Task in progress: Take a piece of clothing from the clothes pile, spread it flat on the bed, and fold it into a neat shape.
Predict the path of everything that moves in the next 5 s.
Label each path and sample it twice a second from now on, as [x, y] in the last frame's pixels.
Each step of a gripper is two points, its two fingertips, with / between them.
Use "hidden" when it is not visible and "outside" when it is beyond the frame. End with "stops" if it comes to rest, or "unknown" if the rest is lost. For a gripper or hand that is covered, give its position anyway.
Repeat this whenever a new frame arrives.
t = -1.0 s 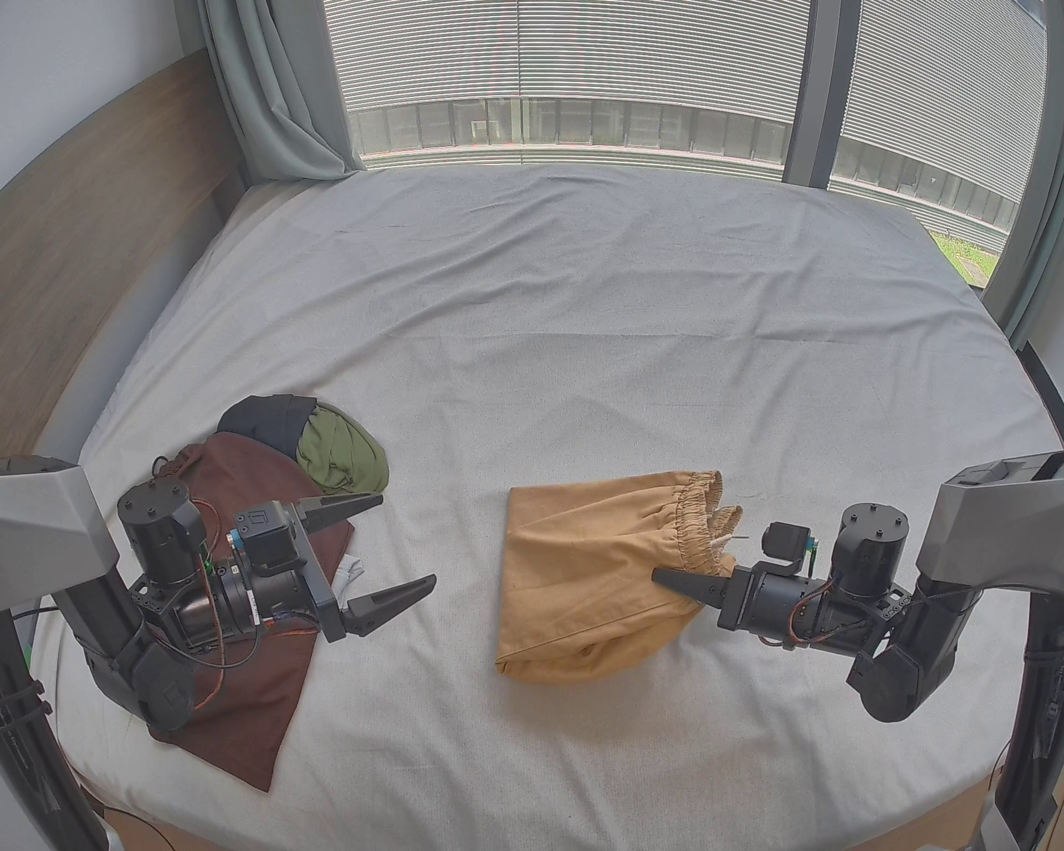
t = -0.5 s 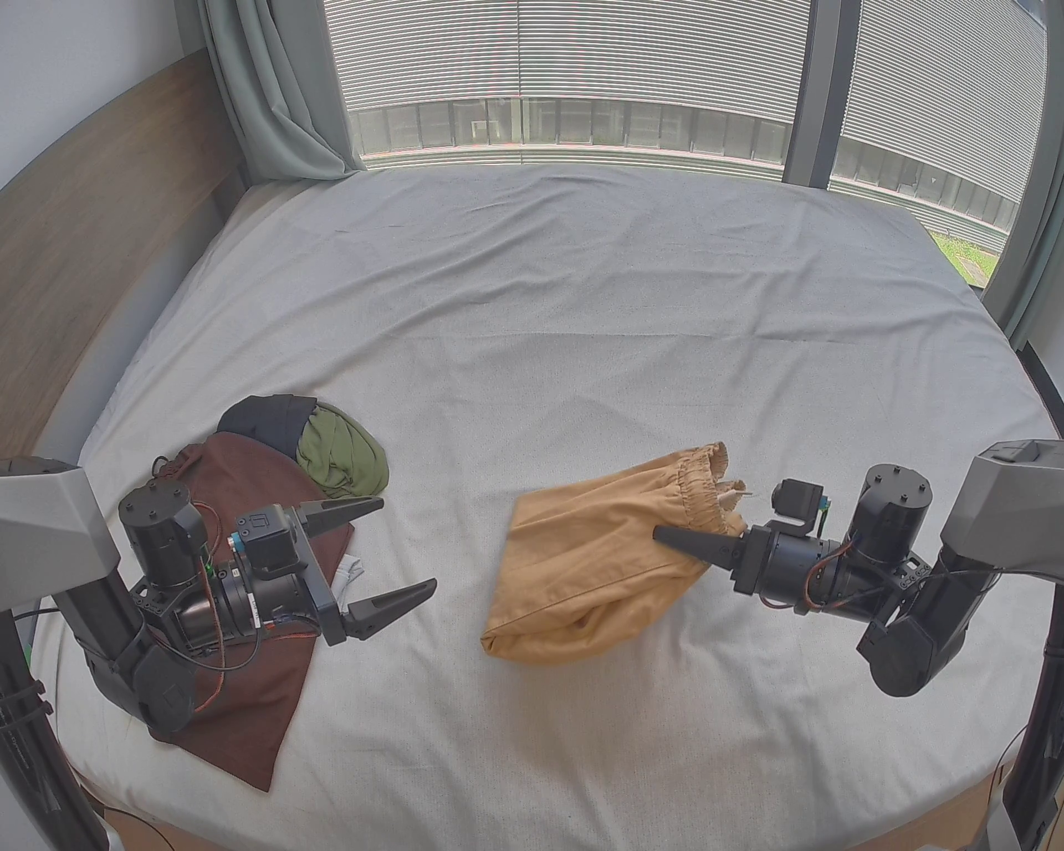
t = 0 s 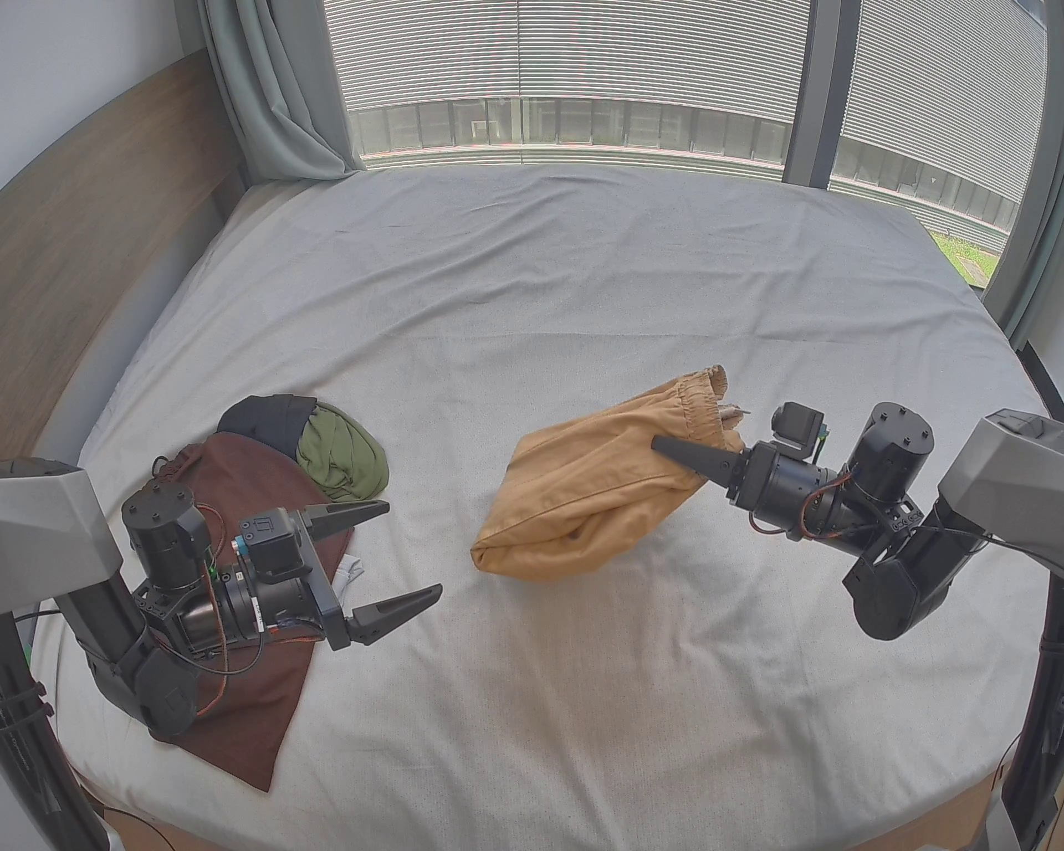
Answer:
tan shorts: [597, 482] [585, 452] [575, 429] [572, 381] [577, 382] [582, 422] [588, 454] [590, 458] stops
robot's right gripper: [656, 438]/[657, 440] [638, 377]/[639, 380] [622, 386]/[624, 388] [614, 337]/[616, 340] [618, 343]/[620, 347] [628, 437]/[632, 440] [636, 472]/[640, 474] [630, 475]/[650, 488] [672, 482]/[697, 498] [694, 412]/[718, 431] [645, 389]/[671, 408]

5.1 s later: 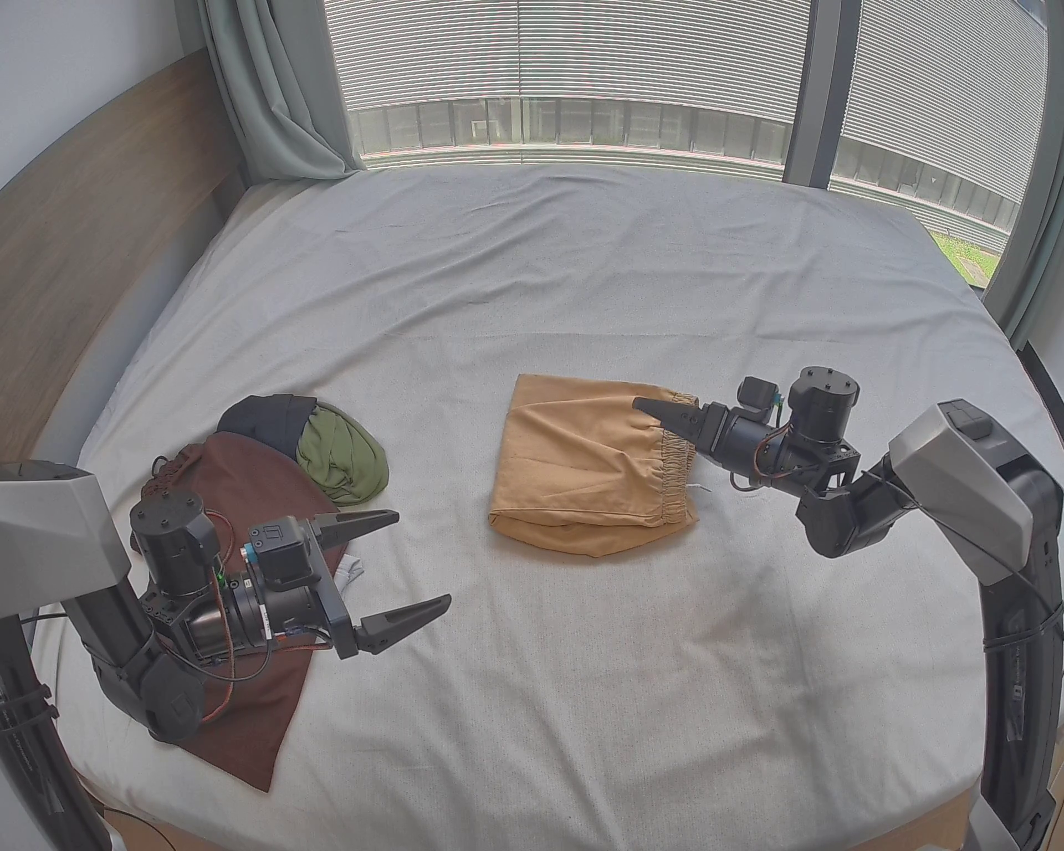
robot's left gripper: [398, 520]/[447, 600] [398, 520]/[447, 600] [395, 507]/[445, 588] [402, 508]/[453, 599] [380, 567]/[429, 676] [283, 524]/[355, 618] [176, 474]/[247, 545] [99, 557]/[167, 631] [87, 703]/[166, 791] [48, 702]/[128, 762] [46, 712]/[121, 754]
robot's right gripper: [638, 402]/[665, 420] [637, 443]/[667, 458] [649, 389]/[682, 407] [690, 479]/[736, 454] [785, 535]/[833, 483] [906, 503]/[949, 444] [985, 530]/[1015, 460] [1028, 658]/[1053, 569] [1011, 709]/[1057, 655] [1004, 715]/[1057, 665] [1014, 703]/[1060, 666]

